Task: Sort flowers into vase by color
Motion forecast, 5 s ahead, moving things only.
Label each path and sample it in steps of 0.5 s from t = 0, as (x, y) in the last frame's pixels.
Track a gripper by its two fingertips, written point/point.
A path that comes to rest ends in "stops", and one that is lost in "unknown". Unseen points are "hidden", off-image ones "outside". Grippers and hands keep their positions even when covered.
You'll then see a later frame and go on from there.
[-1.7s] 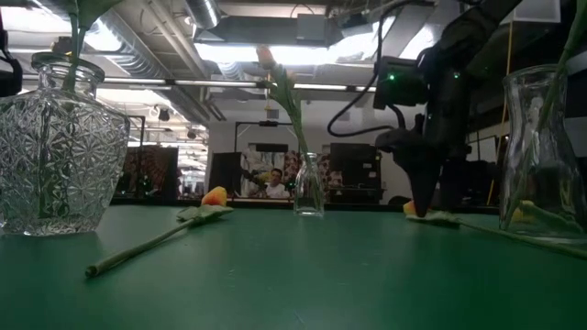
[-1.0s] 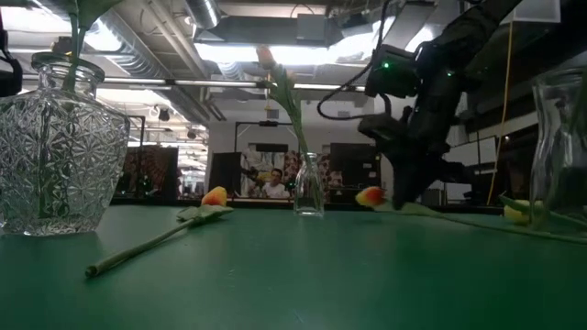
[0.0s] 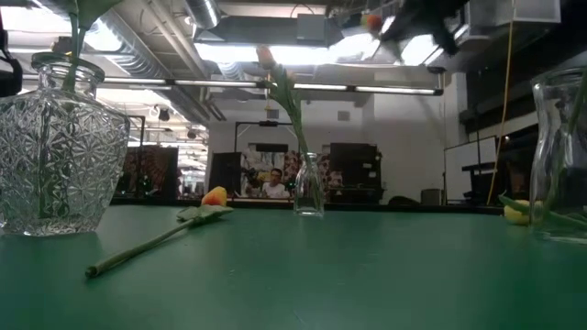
red-orange tulip: (402, 57) (463, 49) (511, 37) (542, 36) (535, 53) (534, 64) (529, 58) (526, 53) stops
robot's right gripper: (379, 38)/(379, 38) outside outside outside outside outside outside outside outside/(502, 5) (528, 79)/(542, 85) (543, 140)/(575, 149)

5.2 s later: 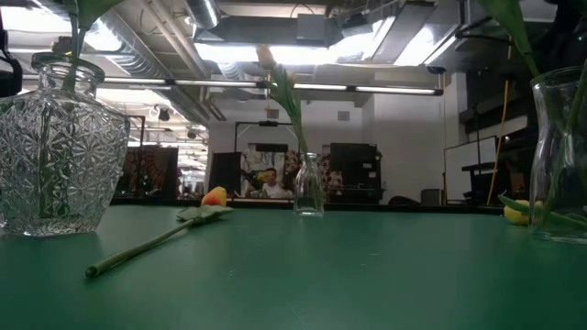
yellow tulip: (545, 217) (544, 218) (543, 218) (542, 219) (521, 193) (493, 153) (451, 91) (408, 40) hidden hidden hidden
robot's right gripper: (526, 142)/(557, 152) (524, 178)/(553, 187) (522, 206)/(552, 214) (527, 219)/(539, 221) (508, 198)/(509, 199) (458, 150)/(459, 150) (419, 83)/(419, 83) (372, 2)/(373, 2) outside outside outside

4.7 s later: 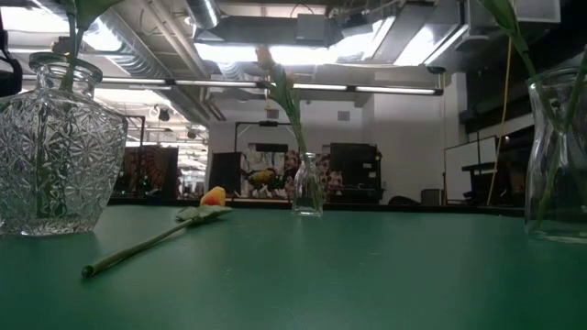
yellow tulip: hidden hidden (172, 16) (118, 8) (92, 16) (92, 27) (88, 45) (87, 51) (87, 55) stops

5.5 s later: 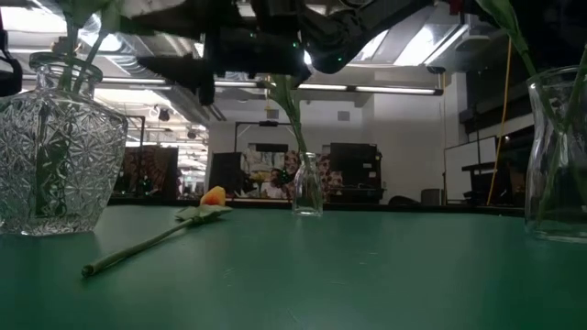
orange-yellow tulip: (172, 229) (172, 229) (172, 229) (172, 229) (172, 229) (226, 225) (277, 207) (262, 140) (282, 59) (327, 31) (371, 9)
robot's right gripper: (133, 4)/(139, 46) (143, 58)/(152, 96) (184, 133)/(205, 159) (199, 156)/(229, 166) (197, 198)/(229, 203) (211, 209)/(228, 211) (219, 210)/(220, 210) (212, 126)/(212, 127) (243, 13)/(243, 13) outside outside

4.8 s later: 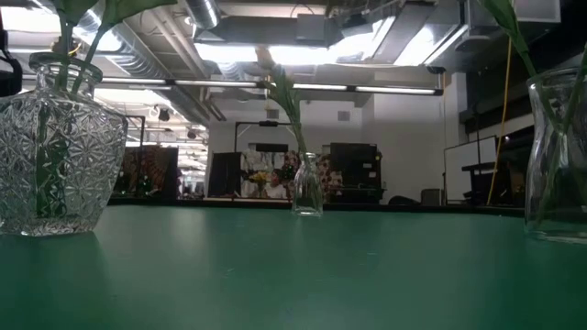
orange-yellow tulip: (353, 15) (394, 8) (447, 8) (517, 10) (556, 14) (553, 23) (564, 18) hidden (576, 11) (548, 28) (537, 15)

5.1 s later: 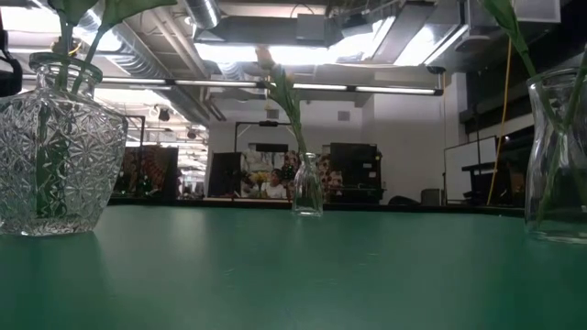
orange-yellow tulip: (536, 11) (525, 11) (522, 11) (533, 12) (551, 22) (553, 41) (543, 56) (538, 59) (534, 56) (528, 54) (521, 51)

